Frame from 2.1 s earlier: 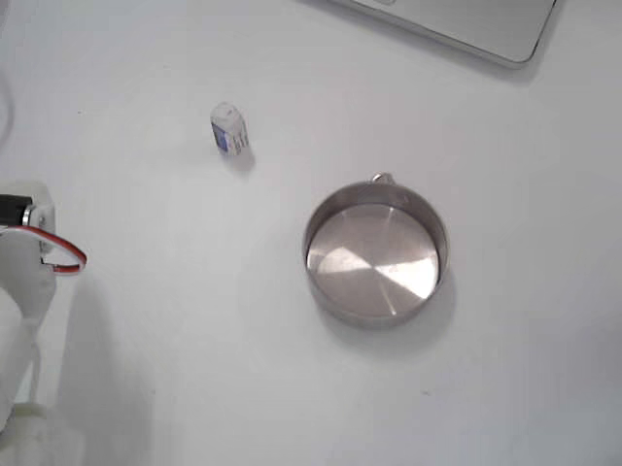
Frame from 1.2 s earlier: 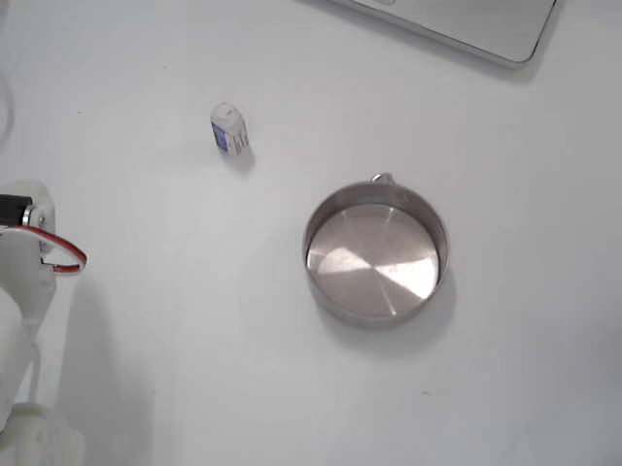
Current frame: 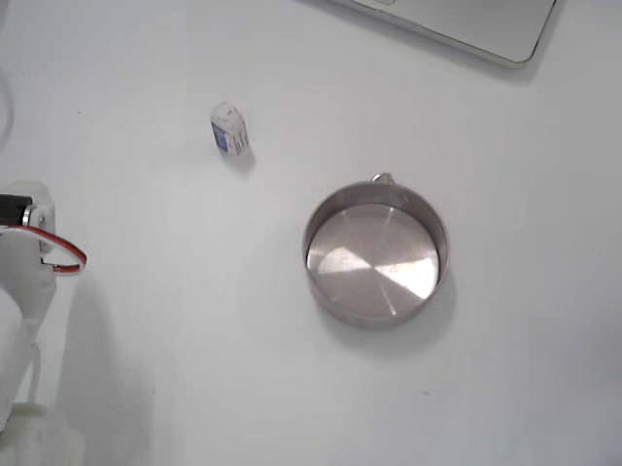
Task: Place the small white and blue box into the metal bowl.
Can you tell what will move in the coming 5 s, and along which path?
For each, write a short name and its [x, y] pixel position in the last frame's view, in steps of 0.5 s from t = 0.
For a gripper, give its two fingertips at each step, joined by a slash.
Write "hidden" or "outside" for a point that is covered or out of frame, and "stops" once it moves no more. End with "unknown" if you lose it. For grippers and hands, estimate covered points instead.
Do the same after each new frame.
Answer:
white robot gripper: [27, 188]/[35, 183] [27, 188]/[35, 183] [27, 188]/[35, 183] [33, 183]/[41, 178] [60, 155]/[70, 152] [83, 136]/[96, 138] [87, 134]/[100, 137] [109, 135]/[122, 139] [125, 135]/[137, 139] [141, 134]/[152, 139] [157, 134]/[167, 139]

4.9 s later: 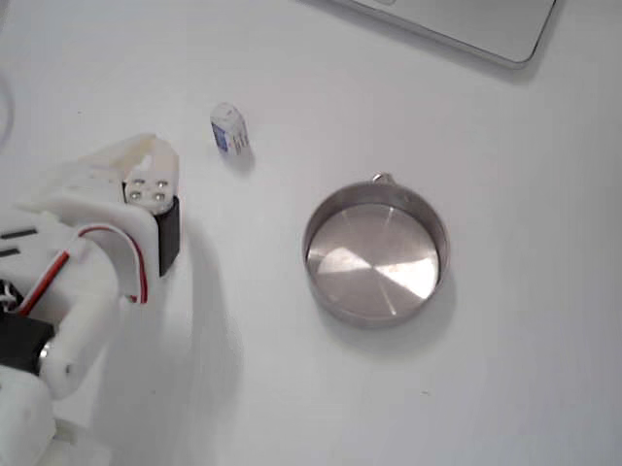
small white and blue box: [229, 129] [229, 129] [229, 129] [229, 129] [229, 129] [229, 129] [229, 129] [229, 129] [226, 127] [245, 117] [307, 144]
white robot gripper: [152, 137]/[161, 142] [180, 122]/[191, 126] [206, 127]/[223, 133] [199, 181]/[240, 190] [194, 148]/[247, 163] [196, 128]/[254, 146] [203, 113]/[261, 131] [206, 102]/[261, 119] [207, 110]/[249, 122] [232, 101]/[268, 113] [301, 123]/[334, 143]

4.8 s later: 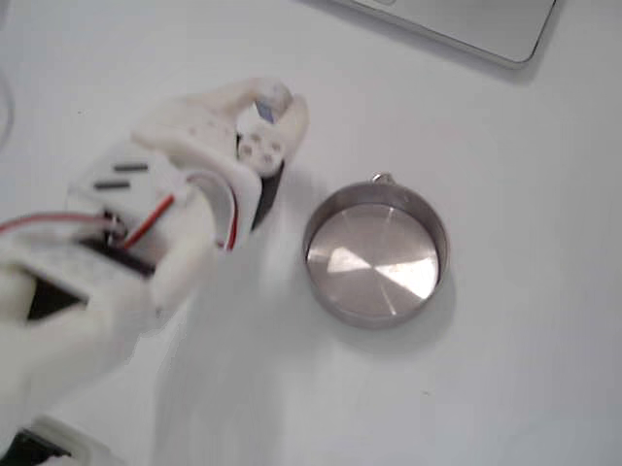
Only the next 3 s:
small white and blue box: [272, 103] [359, 207] [360, 216] [362, 226] [363, 233] stops
white robot gripper: [265, 83]/[298, 98] [354, 183]/[387, 210] [259, 128]/[283, 141] [165, 72]/[179, 72] [81, 42]/[88, 32] [38, 115]/[46, 108] [12, 158]/[20, 153]

